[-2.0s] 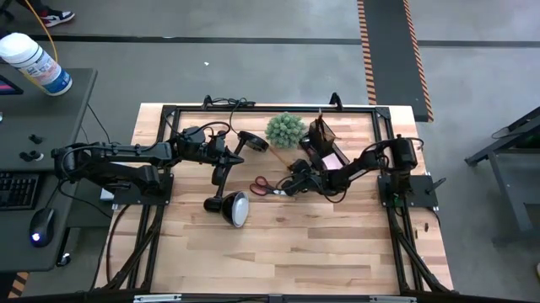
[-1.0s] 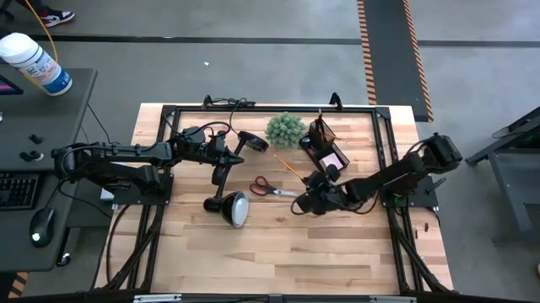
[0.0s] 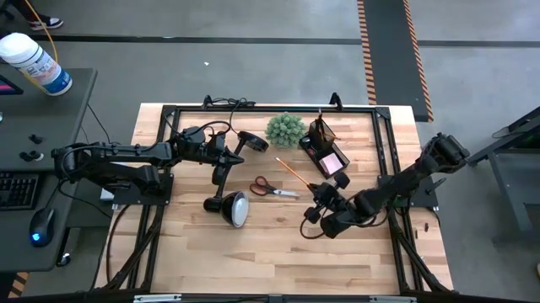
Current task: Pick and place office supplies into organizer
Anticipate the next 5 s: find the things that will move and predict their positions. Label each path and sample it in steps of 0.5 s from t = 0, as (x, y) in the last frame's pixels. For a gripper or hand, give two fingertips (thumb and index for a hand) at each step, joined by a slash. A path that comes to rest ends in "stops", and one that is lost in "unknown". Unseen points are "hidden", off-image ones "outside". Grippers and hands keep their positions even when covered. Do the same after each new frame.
orange pencil: (294, 173) hidden hidden hidden hidden hidden hidden (327, 132) stops
robot's right gripper: (308, 185)/(308, 184) (330, 160)/(331, 159) (340, 147)/(340, 147) (345, 142)/(346, 141) (340, 140)/(341, 140) (339, 139)/(339, 139) (330, 157)/(330, 157) (294, 199)/(294, 199) (271, 200)/(271, 200) (258, 192)/(259, 191) (257, 191)/(259, 184)

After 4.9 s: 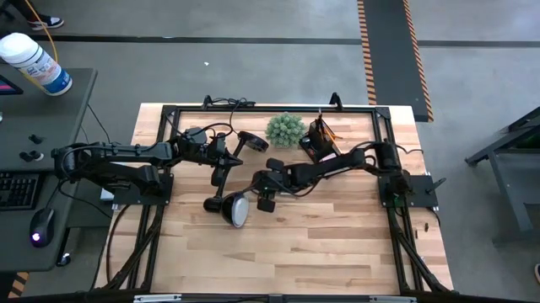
red-handled scissors: (271, 189) (271, 189) (271, 189) (271, 189) (271, 189) (274, 189) (279, 190) hidden (290, 188) stops
robot's right gripper: (257, 190)/(259, 184) (257, 192)/(259, 186) (258, 191)/(261, 185) (262, 193)/(263, 188) (263, 194)/(263, 194) (264, 195)/(264, 195) (274, 190)/(274, 190) stops

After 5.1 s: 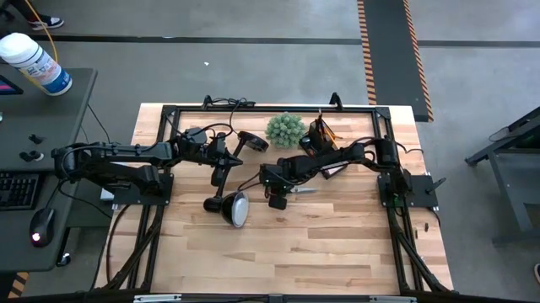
red-handled scissors: (291, 187) (290, 184) hidden hidden hidden (328, 132) (327, 123) (325, 119) (321, 117) (318, 121) (316, 124)
robot's right gripper: (274, 192)/(275, 189) (273, 190)/(274, 186) (279, 174)/(280, 170) (293, 156)/(295, 152) (304, 146)/(306, 142) (322, 128)/(325, 126) (329, 115)/(333, 113) (321, 109)/(324, 106) (316, 107)/(319, 105) (312, 112)/(315, 110) (309, 115)/(313, 112)

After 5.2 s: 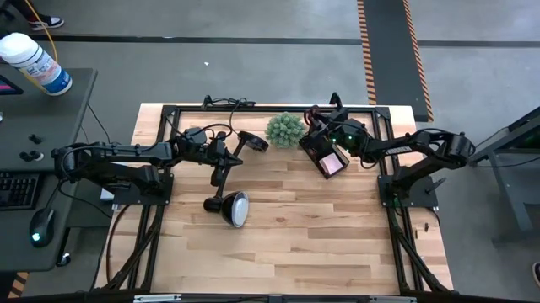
robot's right gripper: (307, 117)/(312, 113) (307, 116)/(313, 112) (298, 116)/(303, 110) (282, 149)/(282, 148) (297, 167)/(297, 167) (319, 178)/(319, 178) (328, 184)/(328, 184) (333, 181)/(333, 181) (338, 181)/(338, 181) stops

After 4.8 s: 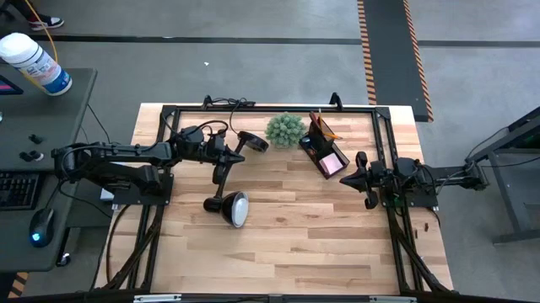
robot's left gripper: (245, 159)/(245, 159) (239, 159)/(239, 159) (222, 163)/(222, 163) (212, 159)/(212, 159) (213, 170)/(213, 170) (212, 175)/(212, 175) (212, 180)/(212, 180) (211, 184)/(211, 184) stops

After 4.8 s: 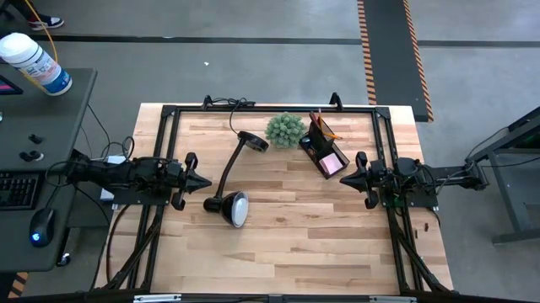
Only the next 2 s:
human hand: outside outside (0, 254)/(3, 242) (14, 232)/(22, 221) (21, 228)/(32, 217)

